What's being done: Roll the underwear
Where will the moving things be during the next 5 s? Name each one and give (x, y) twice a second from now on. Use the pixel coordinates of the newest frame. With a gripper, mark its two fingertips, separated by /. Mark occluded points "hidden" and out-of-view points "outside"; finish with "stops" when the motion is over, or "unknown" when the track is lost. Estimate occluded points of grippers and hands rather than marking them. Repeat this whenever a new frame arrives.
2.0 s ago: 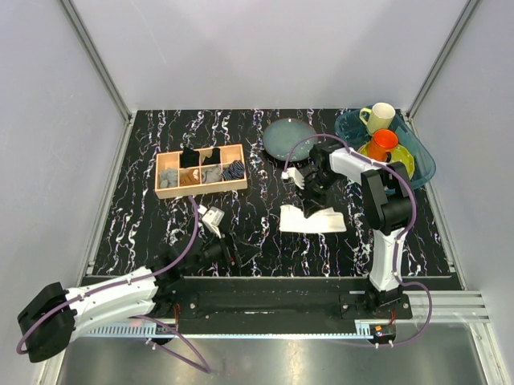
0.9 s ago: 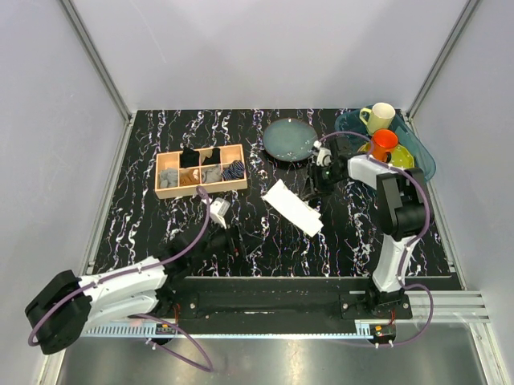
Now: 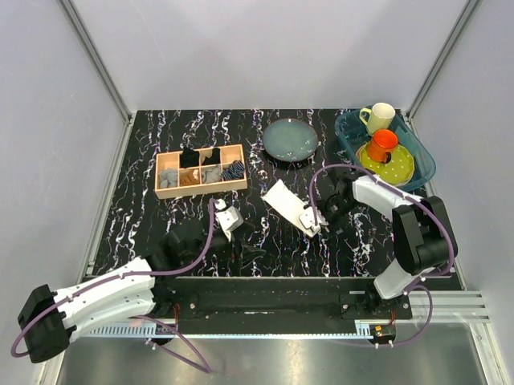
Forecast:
robot's left gripper: (254, 228)/(265, 250) (255, 230)/(266, 253) (259, 237)/(267, 263) (269, 243)/(274, 269) (292, 239)/(296, 262) (303, 232)/(307, 249) (302, 229)/(306, 239) (302, 233)/(302, 233) (294, 230)/(294, 230) (291, 224)/(291, 224) (292, 223)/(292, 223)
robot's right gripper: (321, 237)/(310, 221) (321, 234)/(312, 223) (315, 226)/(311, 222) (313, 224)/(313, 224) (311, 230)/(311, 230) (307, 231)/(307, 231) (306, 231)/(306, 231) (307, 228)/(306, 226) (319, 215)/(317, 210) (305, 240)/(300, 231) (300, 228)/(296, 220)

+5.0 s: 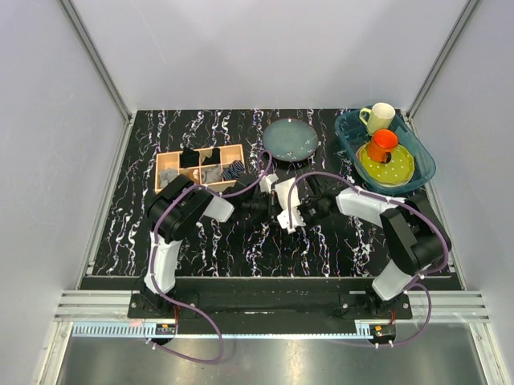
white underwear: (288, 204) (286, 207) (294, 229) (298, 228) (301, 225) (303, 220) (299, 216) (291, 217) (295, 238) (299, 240) (303, 237)
robot's left gripper: (292, 223)/(292, 223) (274, 222)/(278, 222) (280, 256)/(284, 274) (296, 244)/(298, 260) (298, 248)/(298, 248) (298, 240)/(298, 240) (296, 238)/(296, 238) (281, 234)/(284, 236) (280, 253)/(283, 268) (295, 248)/(297, 264) (296, 253)/(296, 253)
robot's right gripper: (299, 226)/(295, 220) (298, 227)/(298, 227) (306, 249)/(306, 249) (302, 246)/(302, 246) (304, 246)/(304, 245) (322, 230)/(320, 220) (307, 245)/(301, 232) (301, 236)/(300, 235) (306, 255)/(305, 254) (308, 254)/(308, 254) (314, 242)/(312, 237)

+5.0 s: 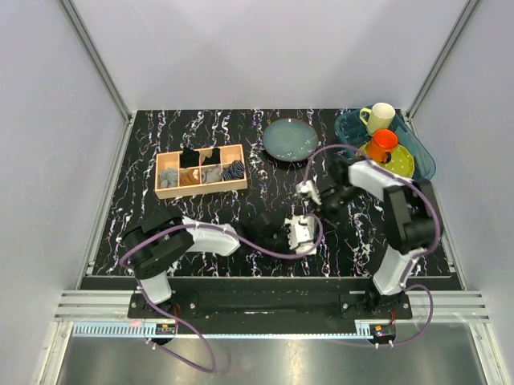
white underwear: (303, 237) (304, 226) (303, 225) (300, 235) (299, 245) (306, 246) (310, 244) (308, 241) (306, 240) (306, 241) (311, 249)
robot's left gripper: (295, 252)/(295, 252) (297, 241)/(297, 241) (296, 241)/(297, 241) (280, 231)/(284, 236) (289, 248)/(291, 262) (296, 250)/(297, 258) (297, 252)/(297, 252) (304, 248)/(304, 248) (303, 246)/(304, 246) (287, 228)/(293, 236) (290, 241)/(296, 250)
robot's right gripper: (316, 237)/(315, 231) (316, 261)/(309, 244) (309, 246)/(302, 232) (303, 240)/(302, 238) (305, 254)/(305, 253) (310, 254)/(310, 253) (323, 232)/(322, 223) (326, 260)/(320, 243) (319, 251)/(315, 240) (314, 246)/(313, 243) (315, 254)/(314, 252)

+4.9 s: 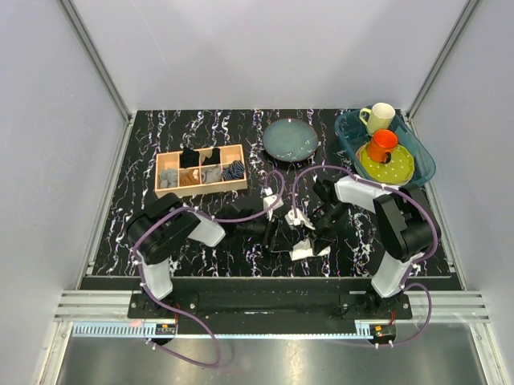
white underwear: (310, 249) (315, 251) (316, 252) (317, 254) (316, 255) (299, 251) (258, 189) (178, 163) (167, 159) (165, 158) (163, 157)
robot's left gripper: (287, 240)/(293, 248) (302, 245)/(306, 254) (307, 248)/(312, 256) (311, 254)/(317, 263) (315, 258)/(315, 258) (294, 254)/(294, 254) (254, 193)/(254, 193) (173, 165)/(173, 165) (165, 160)/(165, 160) (162, 160)/(162, 160) (152, 146)/(152, 146)
robot's right gripper: (314, 253)/(313, 251) (317, 253)/(316, 252) (320, 257)/(319, 256) (319, 259)/(319, 257) (319, 258)/(318, 256) (319, 235)/(317, 218) (315, 226)/(318, 206) (314, 229)/(317, 210) stops

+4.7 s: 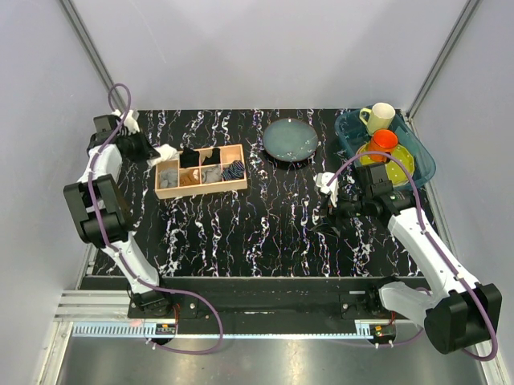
robot's left gripper: (158, 155)/(158, 155) (155, 148)/(155, 148) (159, 157)/(159, 157) (167, 160)/(167, 160) (174, 162)/(174, 162) (170, 162)/(176, 161) (154, 134)/(163, 134) (162, 150)/(167, 149) (161, 159)/(166, 158) stops

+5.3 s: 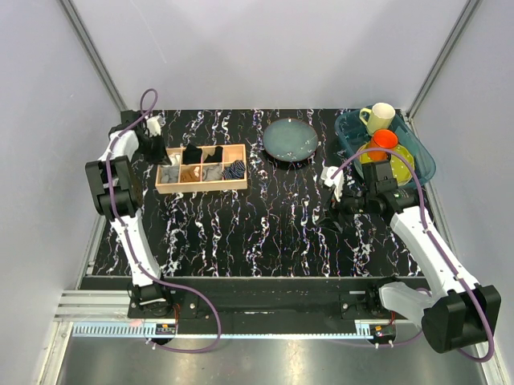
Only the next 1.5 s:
robot's left gripper: (170, 164)/(170, 164) (164, 161)/(170, 160) (147, 144)/(169, 142) (157, 169)/(184, 179)
robot's right gripper: (318, 224)/(324, 206) (319, 224)/(324, 207) (322, 212)/(334, 191) (358, 151)/(390, 145)

